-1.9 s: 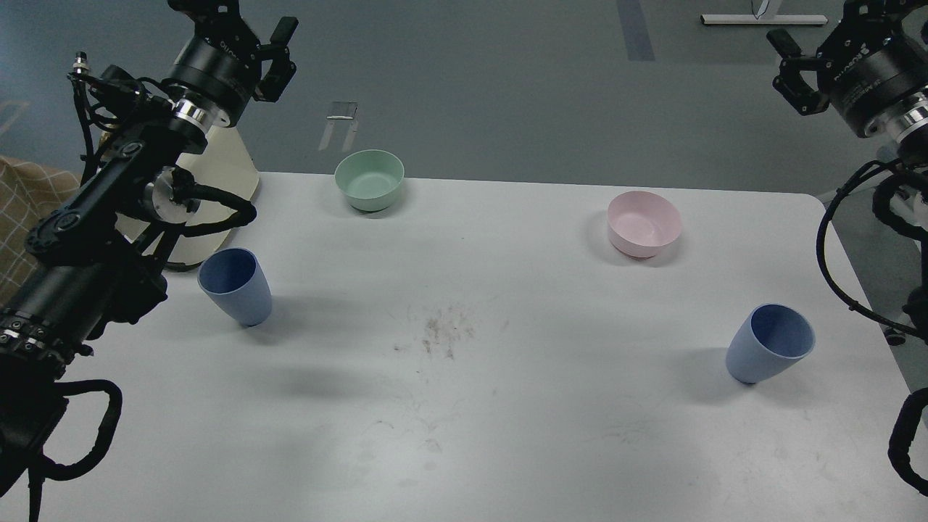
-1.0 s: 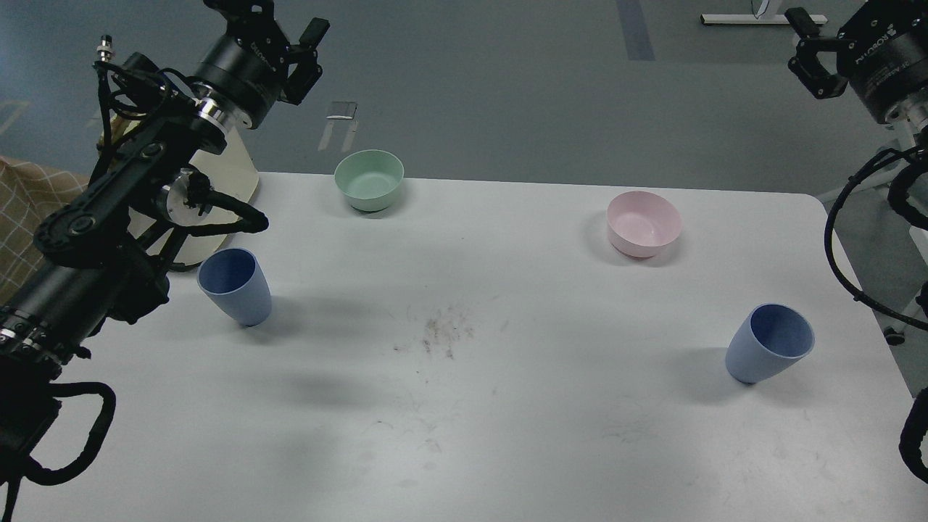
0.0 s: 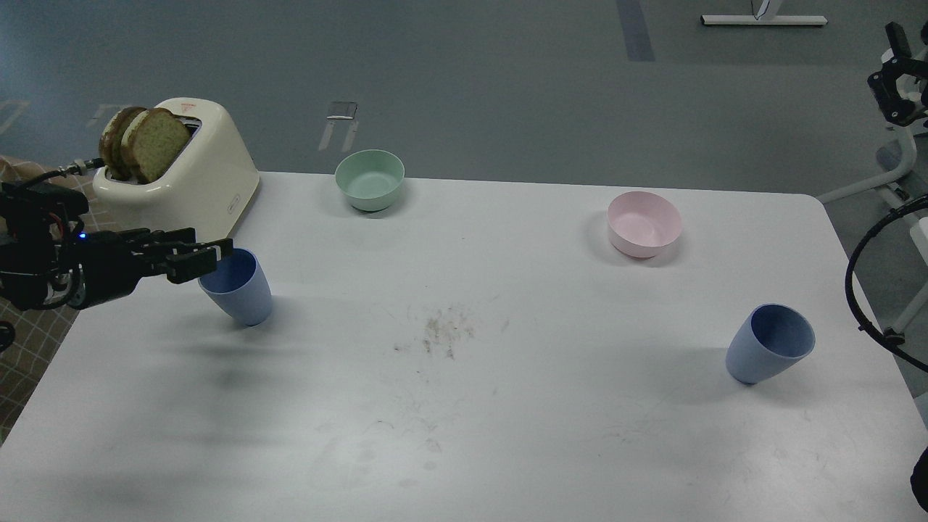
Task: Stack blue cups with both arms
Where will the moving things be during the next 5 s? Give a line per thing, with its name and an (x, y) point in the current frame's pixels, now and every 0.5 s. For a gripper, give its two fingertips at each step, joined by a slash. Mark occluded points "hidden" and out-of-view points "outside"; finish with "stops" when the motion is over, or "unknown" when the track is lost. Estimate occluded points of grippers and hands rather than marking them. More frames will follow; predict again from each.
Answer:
blue cup: (236, 286) (239, 286) (246, 286) (357, 198) (506, 272) (503, 303) (494, 309) stops
robot's left gripper: (232, 246)/(197, 237) (224, 261)/(201, 254) (222, 260)/(222, 260) (335, 167)/(335, 167) (502, 244)/(502, 244) (499, 271)/(499, 271) (507, 290)/(481, 250) (465, 68)/(435, 89) outside/(198, 30) (147, 10)/(205, 69) outside/(212, 53)
robot's right gripper: outside/(901, 17) outside/(908, 27) outside/(913, 34) outside/(923, 57) outside outside outside outside outside (777, 204)/(824, 219) (782, 292)/(839, 298)

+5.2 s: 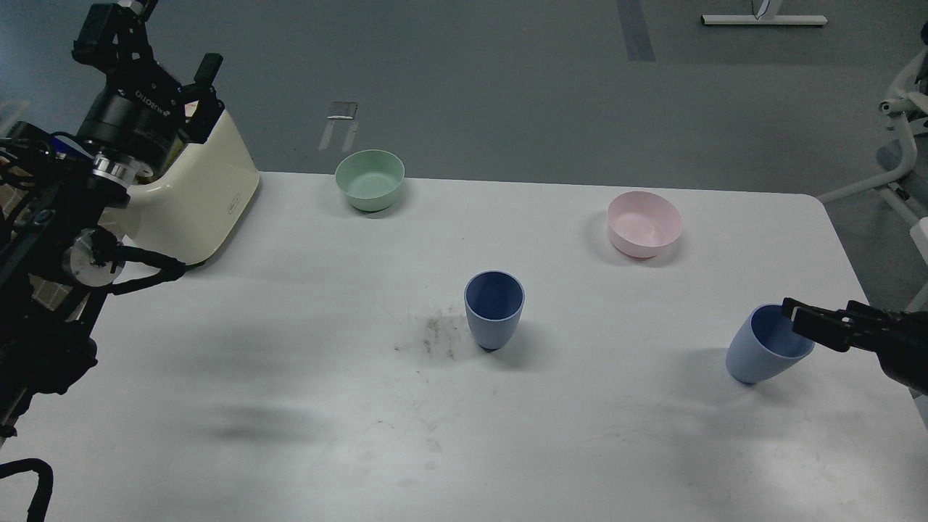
blue cup: (768, 344) (766, 344) (765, 342) (759, 297) (693, 138) (502, 191) (477, 243) (477, 264) (482, 273) (488, 284) (484, 287)
robot's left gripper: outside/(213, 53) (156, 1)/(214, 61) outside/(213, 59) (160, 6)/(214, 66) (159, 1)/(215, 61) outside/(253, 47) outside/(270, 37) stops
robot's right gripper: (783, 302)/(841, 307) (780, 323)/(823, 327) (798, 323)/(801, 323) (799, 308)/(799, 308) (724, 82)/(724, 82) (509, 180)/(509, 180) (489, 222)/(489, 222) (492, 234)/(492, 234) (510, 239)/(510, 239) (499, 249)/(519, 236) (489, 224)/(540, 197)

